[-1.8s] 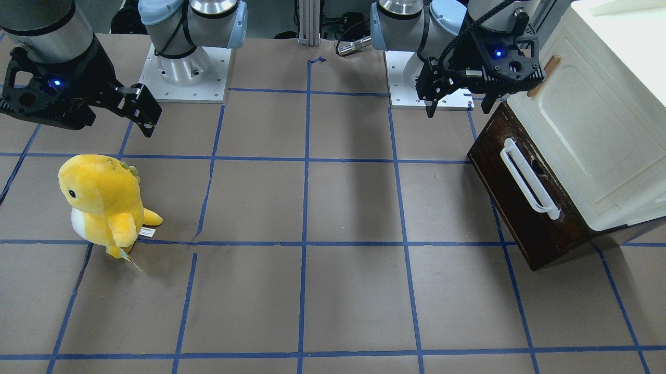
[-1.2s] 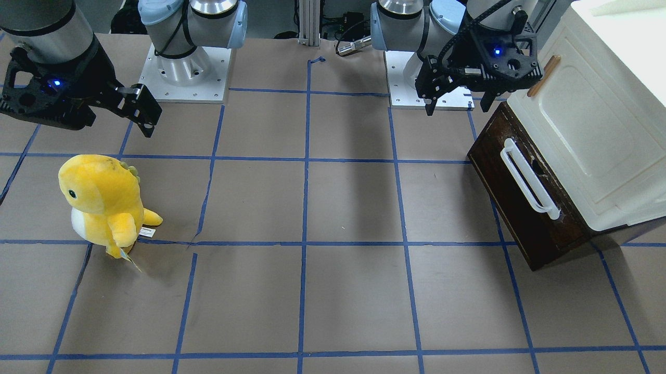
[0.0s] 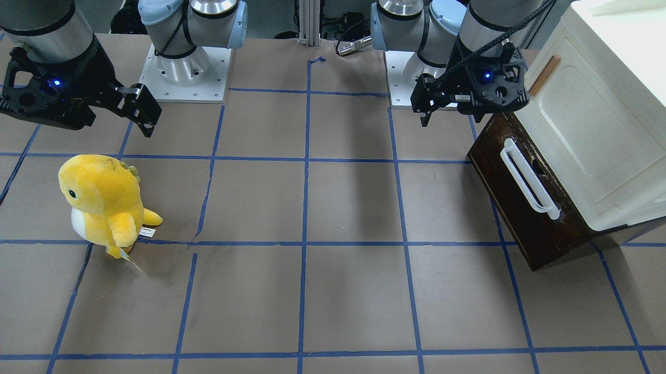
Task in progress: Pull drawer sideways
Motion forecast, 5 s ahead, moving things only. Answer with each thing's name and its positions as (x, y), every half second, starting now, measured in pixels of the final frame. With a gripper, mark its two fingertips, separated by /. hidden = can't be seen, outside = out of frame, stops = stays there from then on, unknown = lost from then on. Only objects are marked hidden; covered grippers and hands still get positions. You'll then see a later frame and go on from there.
robot's left gripper: (473, 120)/(425, 124) (460, 139)/(416, 144) (478, 149)/(436, 155) (508, 152)/(469, 156) (528, 158)/(490, 159) (531, 167)/(496, 174) (528, 172)/(497, 180) (532, 173)/(505, 178) (532, 173)/(509, 179) (534, 175)/(515, 179) (531, 176)/(521, 178)

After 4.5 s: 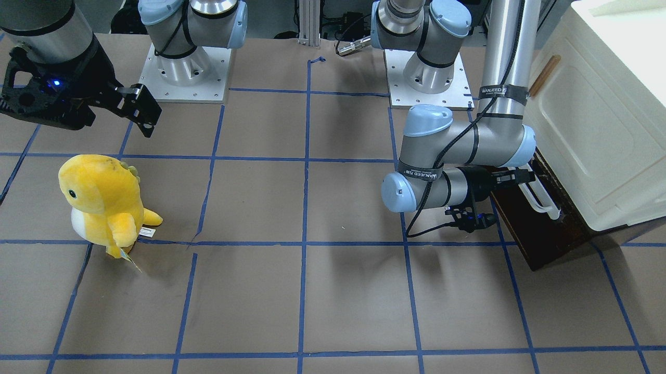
dark brown drawer with white handle: (541, 183) (541, 183) (540, 183) (539, 183) (536, 184) (533, 184) (530, 185) (527, 185) stops
robot's left gripper: (534, 175)/(516, 179) (531, 176)/(521, 178) (529, 177)/(520, 179) (524, 179)/(515, 180) (519, 180)/(510, 181) (513, 180)/(505, 182) (508, 181)/(499, 182) (504, 181)/(495, 183) (498, 182)/(490, 183) stops

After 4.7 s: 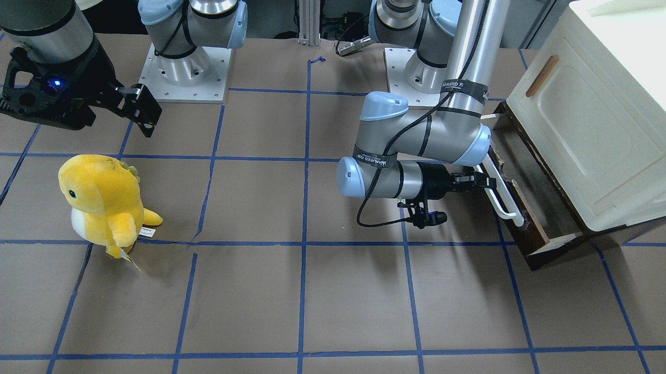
robot's left gripper: (496, 183)/(488, 184) (496, 184)/(488, 186) (492, 185)/(484, 186) (488, 185)/(480, 186) (484, 184)/(476, 185) (486, 185)/(474, 187) (484, 177)/(458, 183) (452, 150)/(423, 158) (431, 112)/(399, 120) (437, 107)/(403, 112) (435, 112)/(401, 115)

